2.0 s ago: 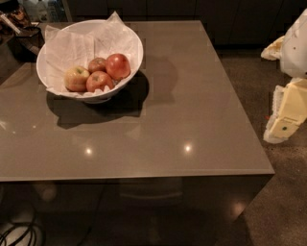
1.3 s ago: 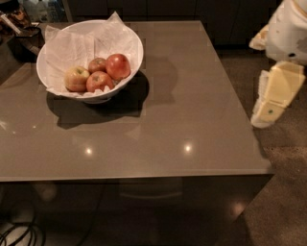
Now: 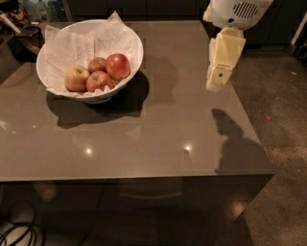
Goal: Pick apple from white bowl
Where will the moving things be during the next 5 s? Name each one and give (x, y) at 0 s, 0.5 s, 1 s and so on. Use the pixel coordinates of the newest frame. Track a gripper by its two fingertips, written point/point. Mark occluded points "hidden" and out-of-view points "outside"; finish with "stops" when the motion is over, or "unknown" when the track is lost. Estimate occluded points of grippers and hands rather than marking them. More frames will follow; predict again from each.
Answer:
robot gripper: (213, 88)/(205, 18) (183, 79)/(172, 16) (169, 74)/(158, 12) (156, 70)/(145, 11) (142, 62)/(130, 9) (131, 57)/(121, 8) (126, 56)/(118, 11) (124, 58)/(117, 14) (124, 60)/(117, 18) (124, 63)/(118, 23) (123, 67)/(118, 27)

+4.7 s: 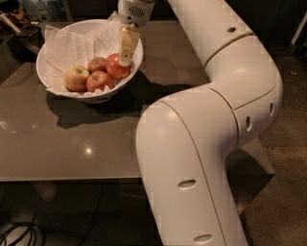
robot gripper: (124, 64)/(118, 25) (123, 68)/(117, 28) (123, 71)/(118, 32) (123, 74)/(118, 36) (123, 76)/(118, 39) (123, 78)/(118, 42) (123, 79)/(118, 44) (122, 80)/(118, 49) (121, 80)/(118, 54) (121, 80)/(119, 57) (120, 76)/(117, 53)

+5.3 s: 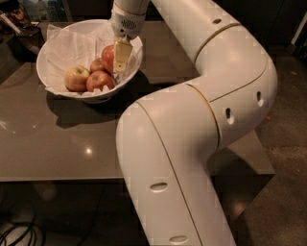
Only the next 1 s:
large red apple: (114, 59) (113, 54) (109, 49)
robot gripper: (118, 73)/(116, 49) (119, 68)/(116, 45) (116, 64)/(113, 39)

